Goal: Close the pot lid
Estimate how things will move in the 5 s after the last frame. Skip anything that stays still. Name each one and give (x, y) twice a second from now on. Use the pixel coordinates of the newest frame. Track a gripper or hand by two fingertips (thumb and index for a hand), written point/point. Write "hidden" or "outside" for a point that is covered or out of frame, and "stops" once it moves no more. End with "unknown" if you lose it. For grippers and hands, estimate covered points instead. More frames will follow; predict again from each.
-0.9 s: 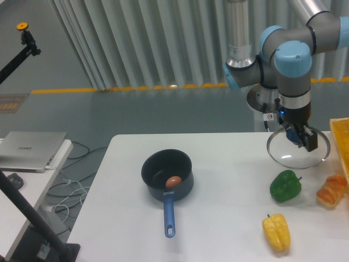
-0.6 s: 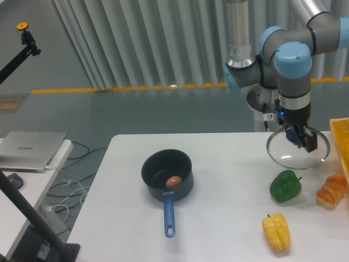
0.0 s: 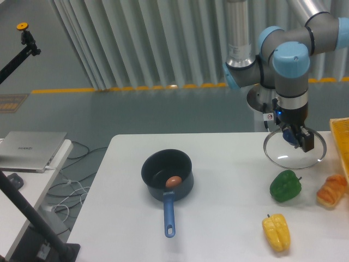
glass lid with blue knob: (295, 148) (275, 143) (245, 141) (218, 144) (194, 148) (179, 151) (167, 156) (162, 160) (162, 161) stops
gripper: (299, 150)/(289, 140) (280, 144)/(270, 135) (250, 142)/(241, 134) (220, 144)/(212, 137) (196, 150)/(189, 143) (181, 152)/(175, 145) (165, 159)/(160, 153) (163, 161)/(157, 154) (164, 164)/(159, 157) stops

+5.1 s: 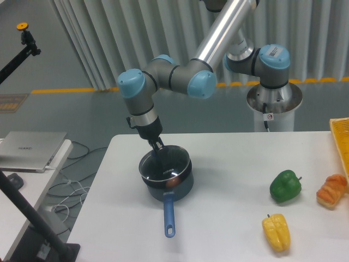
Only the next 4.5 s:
glass lid with blue knob: (164, 163) (165, 164) (166, 166) (166, 166) (166, 166) (166, 166) (166, 167) (167, 167) (179, 172) (194, 177)
dark blue saucepan: (167, 180) (167, 180) (167, 180) (167, 179) (167, 179) (167, 179) (167, 179) (168, 180) (179, 185) (193, 189)
brown egg: (173, 182) (173, 182) (173, 182) (173, 181) (173, 180) (173, 180) (173, 180) (173, 181) (183, 180) (194, 180)
human hand: outside outside outside outside outside outside (152, 221)/(156, 238) (166, 224)/(164, 236) (173, 231)/(167, 241) (173, 239)/(167, 246)
gripper: (165, 166)/(160, 159) (166, 167)/(161, 159) (167, 169)/(162, 161) (168, 170)/(162, 163) (169, 171)/(159, 156) (169, 169)/(159, 154) (179, 154)/(167, 141) (220, 142)/(205, 129) (282, 147)/(263, 131) (326, 167)/(305, 148)

